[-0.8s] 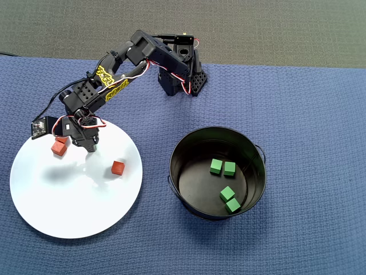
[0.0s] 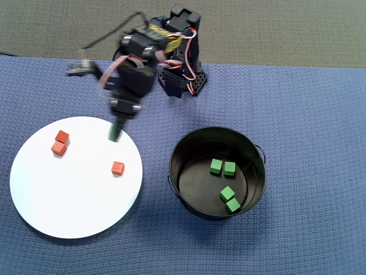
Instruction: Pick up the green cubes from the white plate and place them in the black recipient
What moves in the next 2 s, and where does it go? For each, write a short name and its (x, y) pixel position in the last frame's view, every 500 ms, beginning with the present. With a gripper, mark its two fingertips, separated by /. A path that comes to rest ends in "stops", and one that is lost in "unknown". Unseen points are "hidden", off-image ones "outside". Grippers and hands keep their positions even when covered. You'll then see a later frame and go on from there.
green cube: (114, 132) (196, 164) (210, 199) stops
gripper: (117, 135)/(117, 136) (203, 158)/(205, 167) (153, 143)/(153, 156) (143, 124)/(143, 124) (171, 130)/(171, 130)

